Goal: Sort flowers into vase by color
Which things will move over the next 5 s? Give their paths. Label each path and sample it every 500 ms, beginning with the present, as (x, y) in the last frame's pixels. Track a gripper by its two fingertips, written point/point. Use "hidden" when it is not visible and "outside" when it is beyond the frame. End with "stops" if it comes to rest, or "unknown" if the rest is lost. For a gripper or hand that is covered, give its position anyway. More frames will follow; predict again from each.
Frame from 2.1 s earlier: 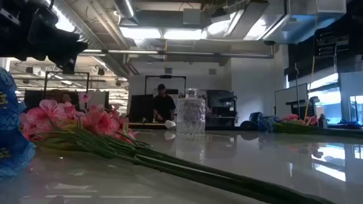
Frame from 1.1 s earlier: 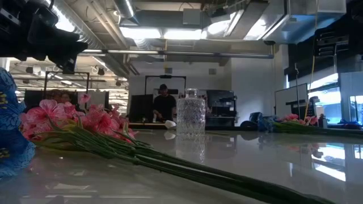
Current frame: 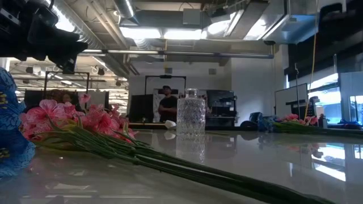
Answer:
white tulip: (192, 128) (192, 128) (192, 128) (192, 128) (192, 128) (192, 128) (194, 128) (237, 131) (239, 132) (239, 132) (235, 125)
robot's right gripper: outside (290, 20)/(289, 21) (242, 67)/(242, 68) (198, 94)/(206, 99) (186, 114)/(196, 118) (197, 132)/(204, 132) (216, 138)/(217, 138) (276, 140)/(277, 139) (238, 121)/(245, 119) (221, 131)/(231, 131) (226, 133)/(226, 133)

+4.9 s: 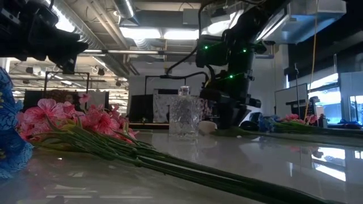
white tulip: (237, 132) (229, 95) (183, 9) (183, 7) (174, 18) (164, 32) (161, 35) stops
robot's right gripper: (224, 135)/(227, 135) (213, 84)/(214, 84) outside outside (171, 10)/(172, 10) (171, 25)/(178, 30) (218, 54)/(228, 56) (281, 96)/(290, 92) (360, 85)/(343, 82) outside outside

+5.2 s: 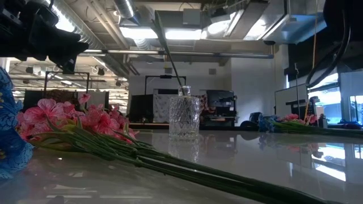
purple glass vase: hidden hidden hidden (335, 107) (330, 111) (328, 112) (327, 114) stops
blue flower bunch: (295, 127) (295, 127) (295, 127) (295, 127) (295, 127) (295, 127) (295, 127) (295, 127) (295, 127) (295, 127) (286, 127)
robot's right gripper: outside outside outside/(358, 81) (344, 89)/(328, 88) (339, 92)/(323, 91) (335, 94)/(320, 92) (333, 95)/(318, 93) (329, 92)/(307, 87) (265, 72)/(274, 67) (263, 109)/(274, 106) (275, 128)/(287, 126)

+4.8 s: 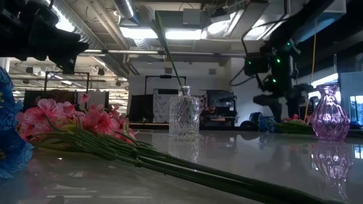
blue flower bunch: (295, 127) (271, 127) (255, 111) (243, 85) (244, 36) (272, 19) (301, 22) (306, 29) (302, 33) (299, 39) (299, 42)
pink flower bunch: (307, 123) (299, 123) (295, 124) stops
robot's right gripper: (276, 122)/(288, 118) (251, 124)/(262, 126) (252, 129)/(259, 127) (240, 121)/(241, 121) (238, 30)/(239, 30) (272, 4)/(272, 4) (295, 5)/(295, 6) (298, 24)/(296, 26) (299, 25)/(293, 32) (304, 26)/(296, 37) (299, 31)/(291, 45)

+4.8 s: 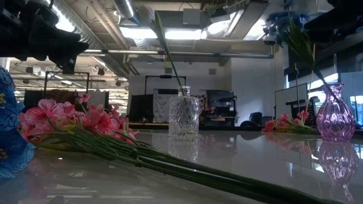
blue flower bunch: (297, 43) (302, 41) (308, 39) (311, 37) stops
blue flower bunch: (11, 128) (11, 128) (11, 128) (11, 128) (11, 128) (11, 128) (11, 128) (11, 128) (11, 128) (11, 128) (19, 133)
robot's left gripper: (87, 46)/(79, 39) (87, 46)/(79, 39) (87, 46)/(79, 39) (87, 46)/(79, 39) (87, 46)/(79, 39) outside outside outside outside outside outside
robot's right gripper: (300, 30)/(292, 41) (310, 40)/(303, 58) (329, 22)/(322, 38) (362, 7)/(352, 22) outside outside outside outside outside outside outside

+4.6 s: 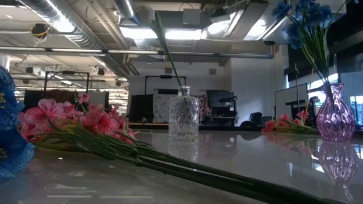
blue flower bunch: (11, 128) (20, 134) (30, 139) (52, 138) (111, 93) (162, 35) hidden hidden hidden hidden hidden
pink flower bunch: (119, 145) (119, 145) (119, 145) (136, 146) (180, 146) (207, 143) stops
robot's left gripper: outside outside outside outside (62, 63)/(62, 63) outside outside outside outside outside outside

